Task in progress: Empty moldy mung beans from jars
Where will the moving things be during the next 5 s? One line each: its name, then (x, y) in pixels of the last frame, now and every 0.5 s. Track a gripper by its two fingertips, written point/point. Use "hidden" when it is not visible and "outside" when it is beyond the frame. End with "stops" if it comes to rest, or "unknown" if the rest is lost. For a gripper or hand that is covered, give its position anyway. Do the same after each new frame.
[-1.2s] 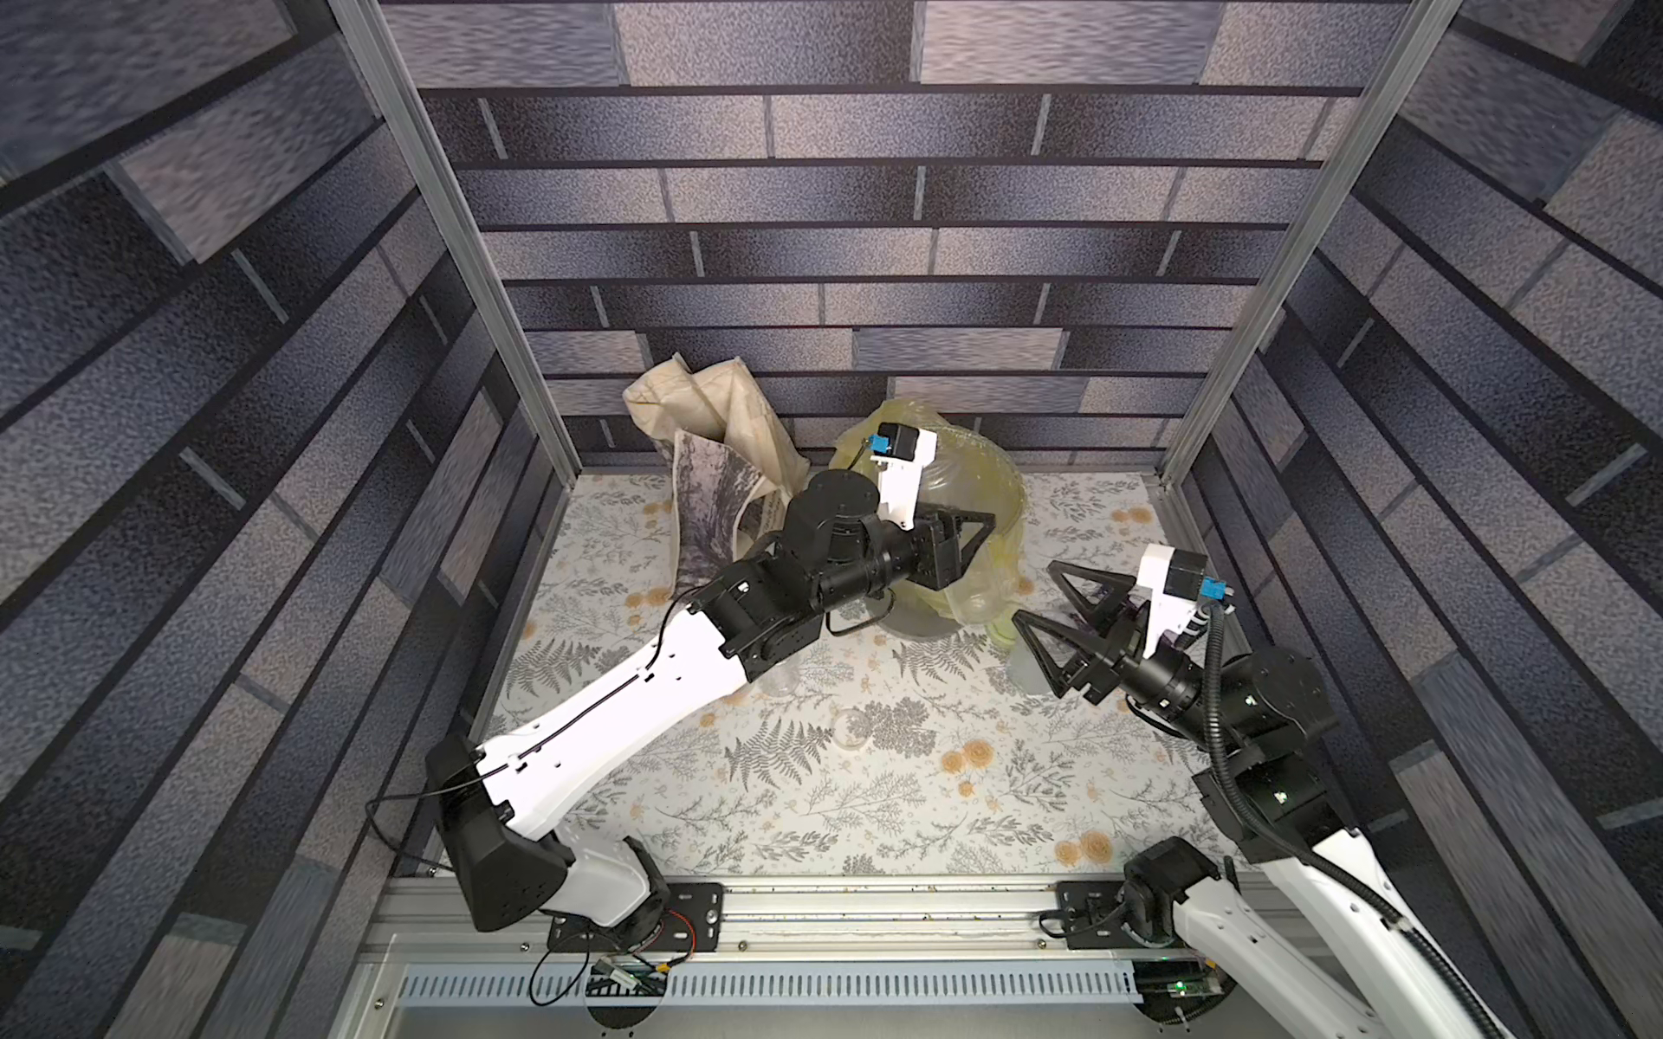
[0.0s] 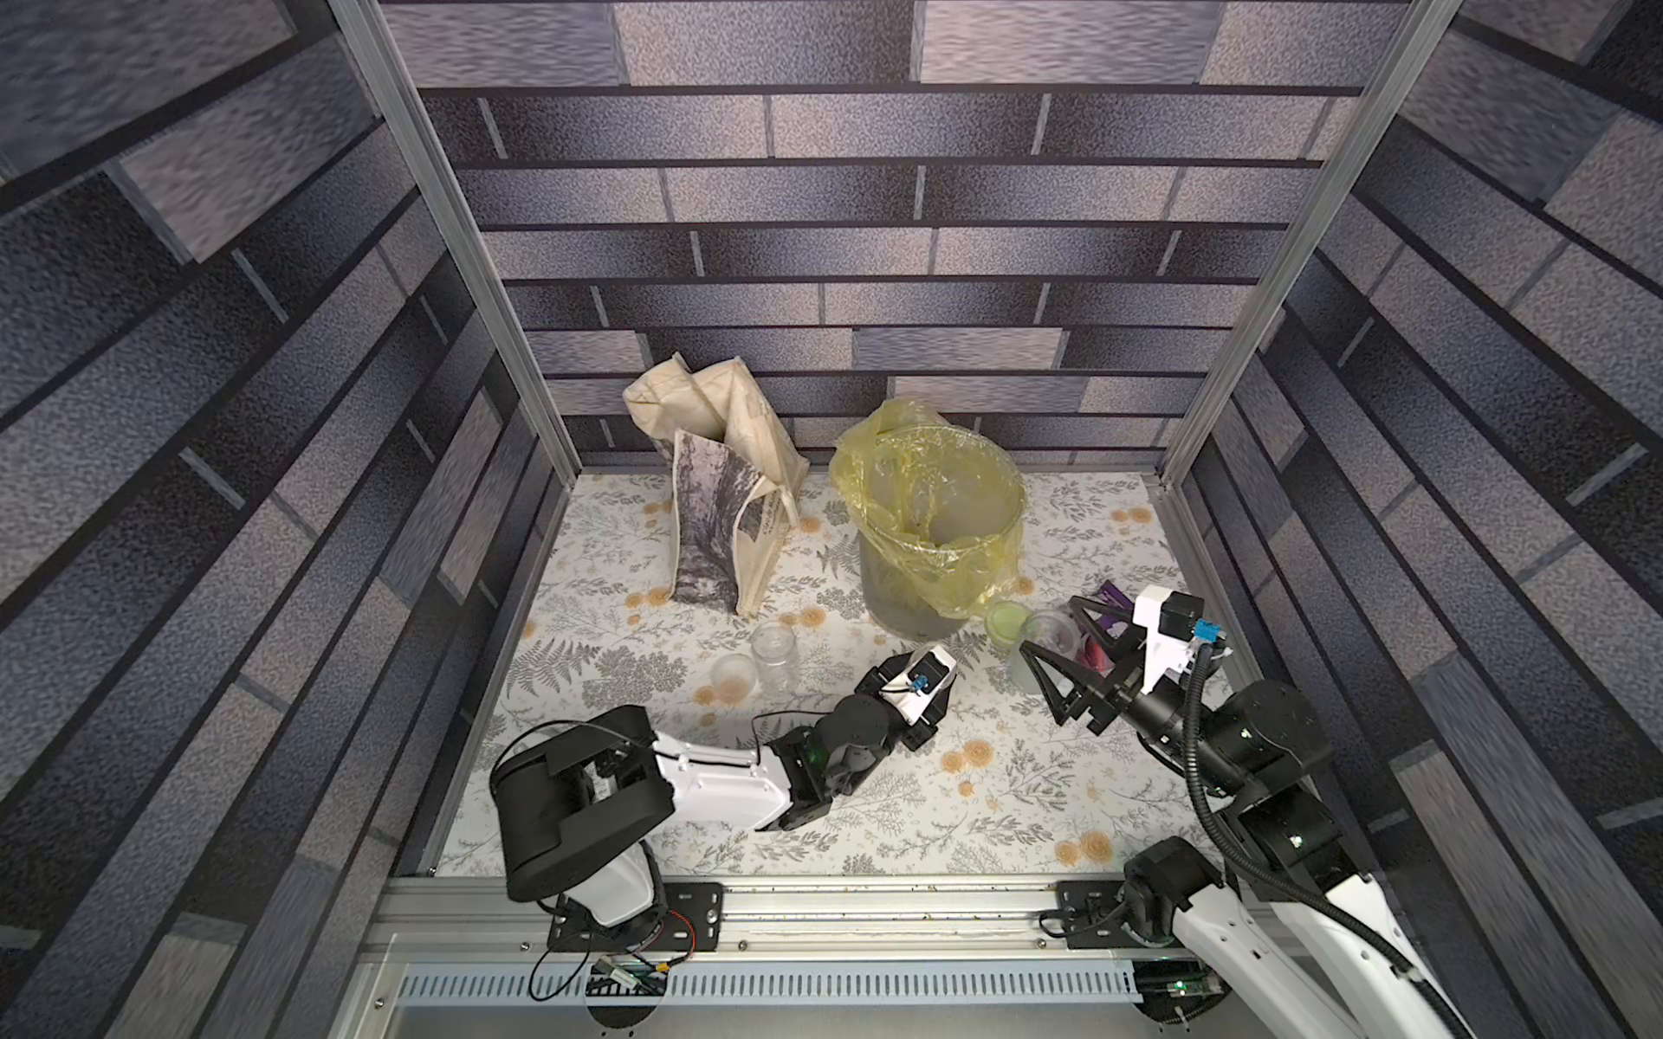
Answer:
robot's left gripper: (924, 649)/(951, 674) (934, 649)/(960, 673) (936, 651)/(965, 678) (920, 636)/(973, 681) (902, 637)/(958, 679) (887, 626)/(949, 666) (822, 616)/(891, 657) (738, 621)/(813, 651) (638, 611)/(712, 611) (633, 624)/(700, 621) (625, 618)/(690, 612)
robot's right gripper: (1021, 644)/(1066, 602) (1026, 639)/(1076, 598) (1018, 643)/(1069, 604) (1015, 644)/(1065, 606) (1011, 644)/(1061, 607) (1022, 637)/(1079, 604) (1114, 593)/(1179, 603) (1207, 588)/(1247, 620) (1168, 600)/(1229, 629) (1112, 644)/(1177, 666) (1080, 615)/(1143, 628)

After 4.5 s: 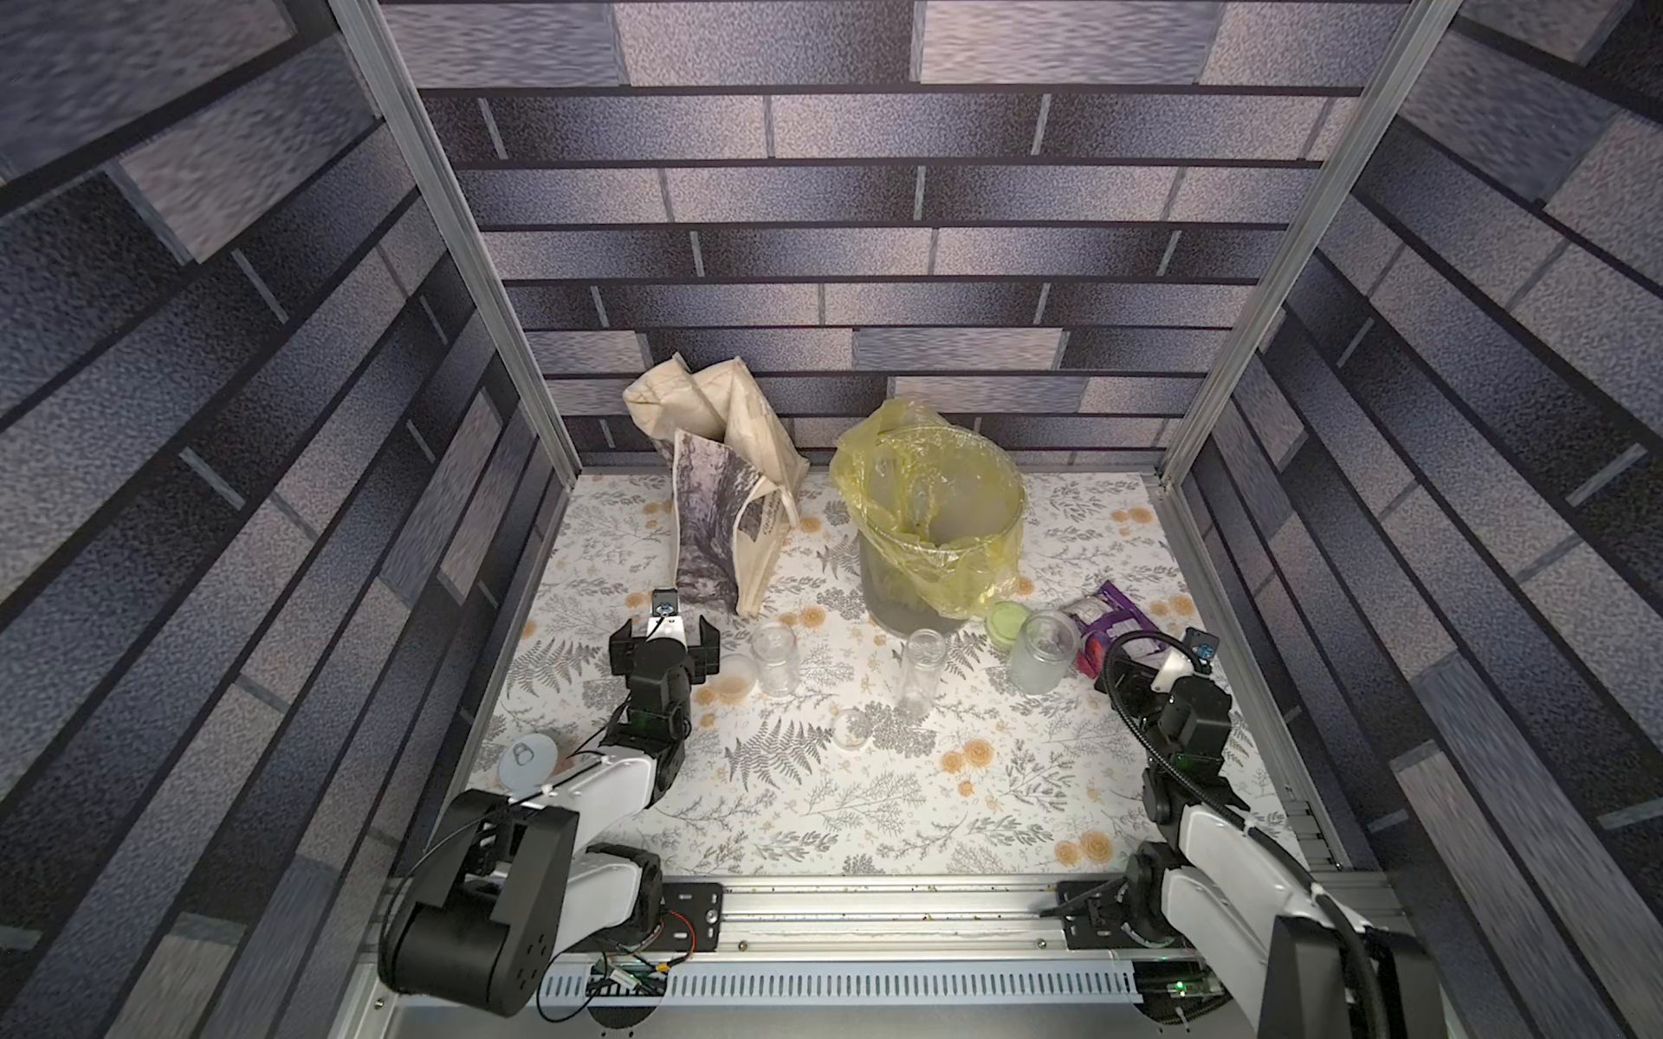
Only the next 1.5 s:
robot's right gripper: (1112, 644)/(1177, 666) (1080, 615)/(1143, 628) (1068, 615)/(1133, 624) (1065, 608)/(1130, 615)

